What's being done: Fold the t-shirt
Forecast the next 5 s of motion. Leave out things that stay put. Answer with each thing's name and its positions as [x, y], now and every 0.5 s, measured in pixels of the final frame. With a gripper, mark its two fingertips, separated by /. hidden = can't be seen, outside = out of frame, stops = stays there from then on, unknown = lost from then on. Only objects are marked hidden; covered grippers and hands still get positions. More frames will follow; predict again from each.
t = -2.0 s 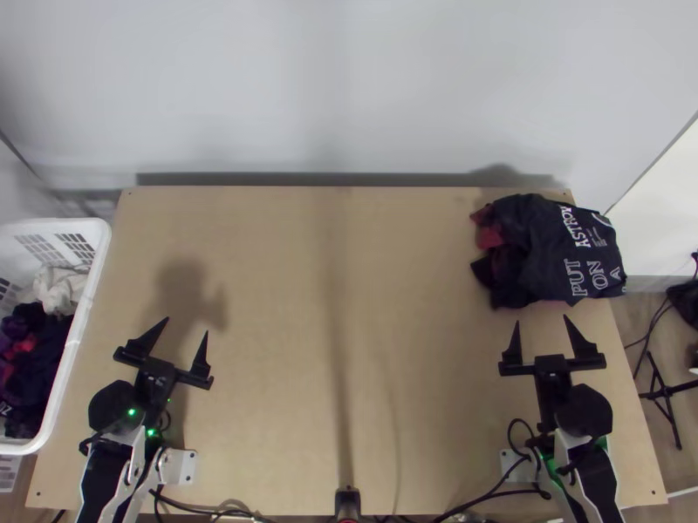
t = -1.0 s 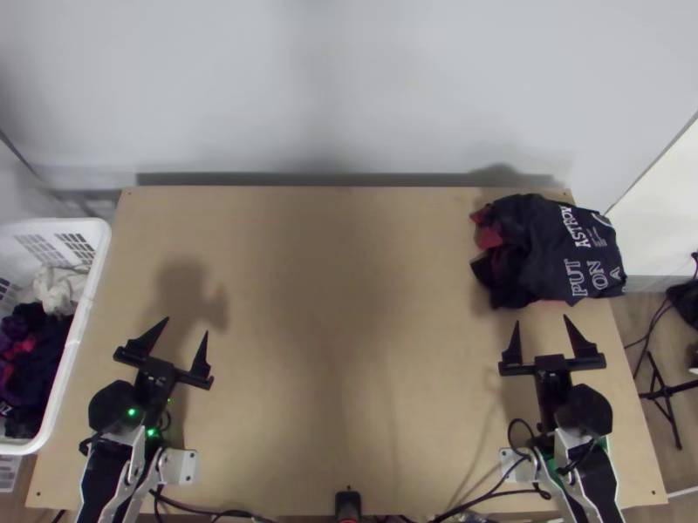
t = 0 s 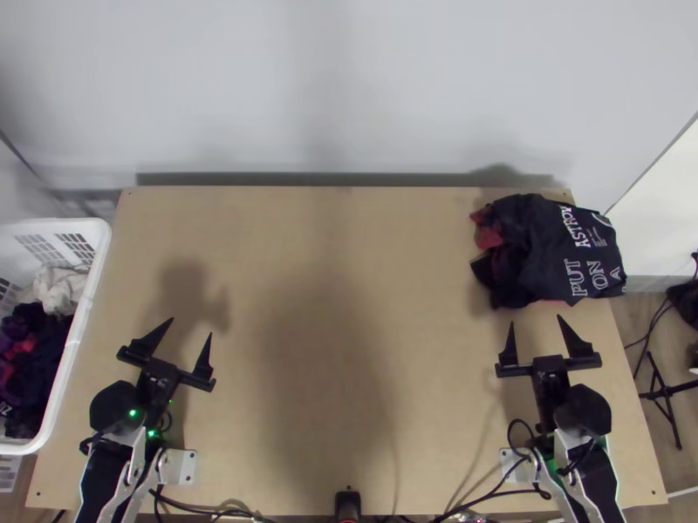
navy boxer shorts with red waistband: [29, 344] [29, 344] [29, 344] [29, 344] [29, 344] [29, 344] [29, 344] [27, 343] [26, 339] [30, 296] [144, 263]
robot's left gripper: [179, 321]/[217, 338] [182, 317]/[219, 336] [132, 303]/[178, 313] [49, 300]/[95, 296] [4, 326]/[43, 320] outside/[28, 333] [22, 338]/[45, 344] [33, 342]/[41, 345] [18, 326]/[20, 327] outside [102, 232]/[102, 232]
robot's right gripper: [508, 322]/[557, 314] [511, 317]/[561, 311] [538, 281]/[594, 278] [556, 248]/[619, 242] [536, 224]/[597, 208] [554, 199]/[617, 188] [583, 191]/[649, 186] [589, 186]/[655, 182] [591, 185]/[657, 181] [591, 188]/[657, 185] [585, 221]/[649, 217]

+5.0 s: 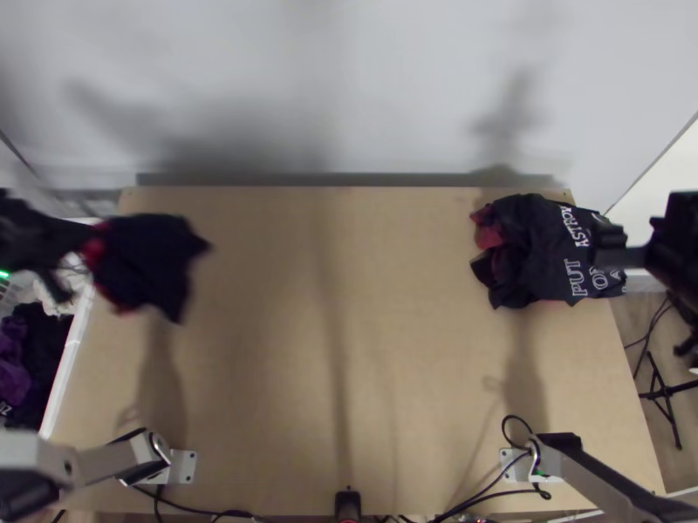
navy boxer shorts with red waistband: [144, 263] [280, 335] [309, 353] stops
robot's left gripper: [102, 232]/[102, 232] [271, 301]/[271, 301] [325, 328]/[326, 363] [307, 314]/[313, 354] [279, 337]/[284, 373] [222, 311]/[237, 343] [212, 317]/[231, 348] [208, 324]/[228, 355] [207, 324]/[227, 355] [212, 323]/[231, 353] [217, 323]/[236, 353]
robot's right gripper: [585, 221]/[649, 217] [603, 273]/[669, 275] [597, 300]/[661, 302] [552, 315]/[608, 308] [506, 312]/[553, 294] [433, 340]/[465, 307] [367, 350]/[391, 315] [327, 369]/[347, 333] [316, 375]/[335, 341] [313, 362]/[328, 335] [319, 352]/[325, 341]

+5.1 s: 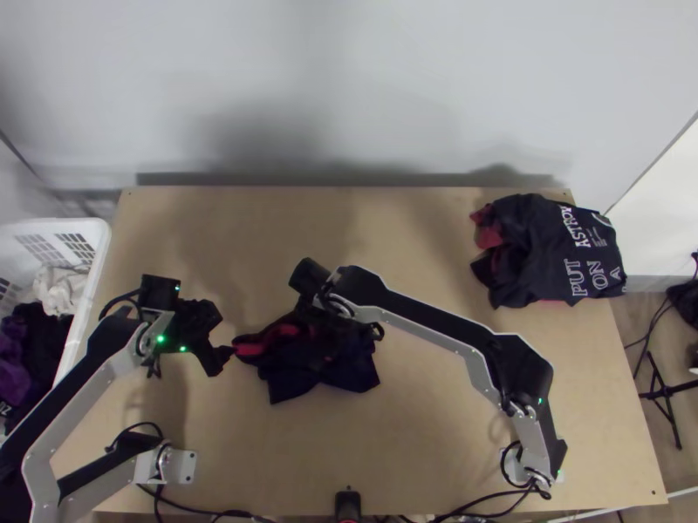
navy boxer shorts with red waistband: [311, 353] [311, 353] [314, 346] [324, 338] [328, 340] [335, 342] [341, 344] [345, 346] [348, 348] stops
robot's left gripper: [219, 324]/[237, 354] [222, 323]/[238, 354] [231, 313]/[246, 344] [250, 301]/[265, 333] [261, 288]/[277, 318] [290, 278]/[306, 306] [314, 276]/[333, 299] [327, 292]/[341, 315] [330, 296]/[332, 298] [308, 283]/[318, 296] [326, 299]/[342, 323]
robot's right gripper: [320, 351]/[325, 341] [320, 334]/[320, 334] [335, 289]/[335, 289] [352, 278]/[352, 278] [351, 282]/[351, 282] [362, 293]/[362, 293] [367, 299]/[367, 299] [370, 301]/[370, 301] [377, 306]/[377, 306] [389, 305]/[389, 305] [385, 306]/[385, 306]

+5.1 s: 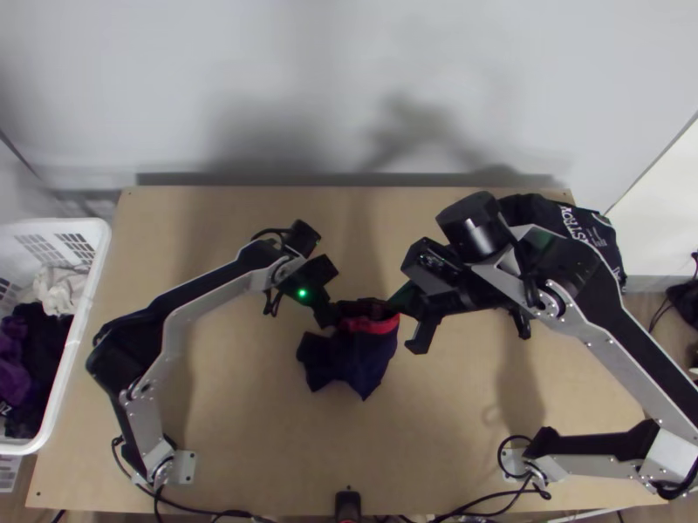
navy boxer shorts with red waistband: [351, 348] [348, 343] [345, 338] [341, 333] [342, 363] [343, 392] [344, 393] [345, 375] [346, 356] stops
robot's left gripper: [327, 302]/[342, 326] [340, 311]/[340, 312] [315, 294]/[315, 294] [248, 285]/[248, 285] [214, 341]/[214, 341] [259, 356]/[259, 356] [297, 312]/[297, 312] [298, 282]/[298, 282] [296, 274]/[307, 278] [280, 236]/[299, 243] [280, 254]/[296, 275]
robot's right gripper: [385, 307]/[385, 307] [383, 308]/[383, 308] [389, 315]/[389, 315] [424, 323]/[424, 323] [467, 369]/[467, 369] [435, 374]/[435, 373] [400, 311]/[400, 311] [402, 270]/[402, 270] [396, 268]/[405, 263] [395, 279]/[418, 266] [404, 294]/[427, 280]

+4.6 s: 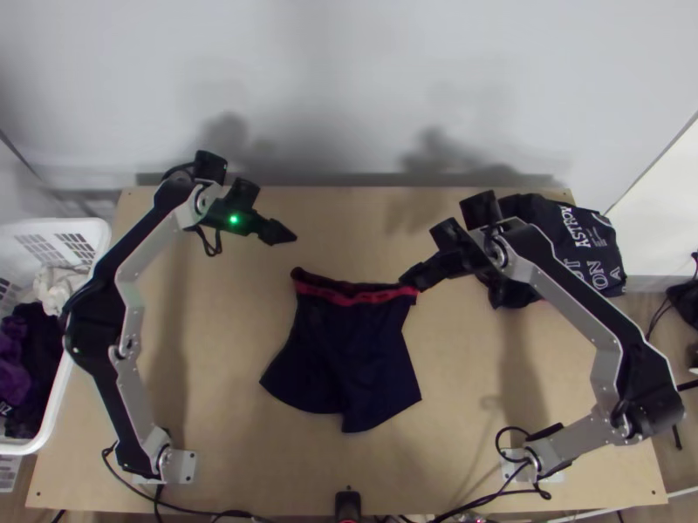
robot's left gripper: [278, 234]/[297, 242] [285, 263]/[300, 289] [294, 306]/[305, 343] [258, 323]/[270, 361] [249, 330]/[262, 368] [241, 332]/[255, 370] [236, 333]/[251, 370] stops
robot's right gripper: [397, 281]/[420, 267] [406, 296]/[428, 281] [408, 313]/[431, 298] [413, 383]/[432, 359] [418, 402]/[431, 385] [407, 405]/[418, 391] [410, 400]/[421, 386] [410, 400]/[422, 386] [406, 400]/[416, 389] [410, 397]/[411, 397] [434, 408]/[434, 408]

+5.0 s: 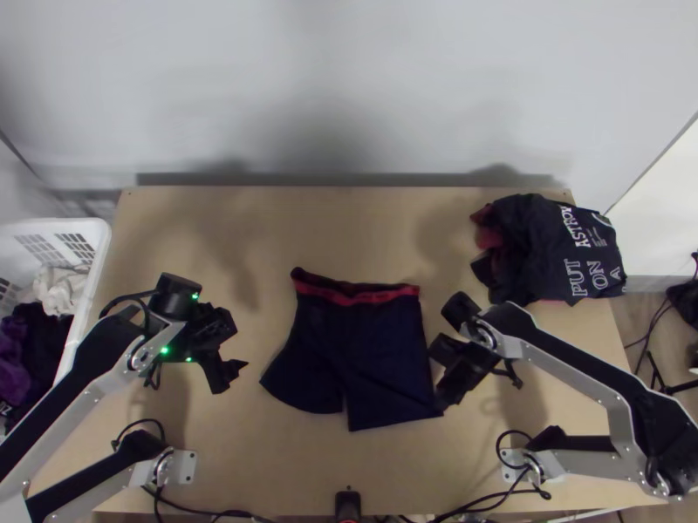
navy boxer shorts with red waistband: [353, 353] [347, 351] [339, 349] [327, 347] stops
robot's left gripper: [232, 330]/[247, 368] [230, 331]/[245, 369] [228, 331]/[242, 370] [218, 331]/[235, 369] [208, 326]/[227, 363] [204, 322]/[223, 359] [201, 317]/[220, 354] [199, 316]/[218, 353] stops
robot's right gripper: [434, 408]/[434, 408] [428, 395]/[428, 395] [372, 384]/[372, 384] [313, 375]/[313, 375] [280, 369]/[280, 369] [271, 379]/[272, 377] [262, 388]/[277, 357] [274, 374]/[291, 343] [357, 338]/[374, 308] [378, 333]/[395, 303] [373, 335]/[388, 306]

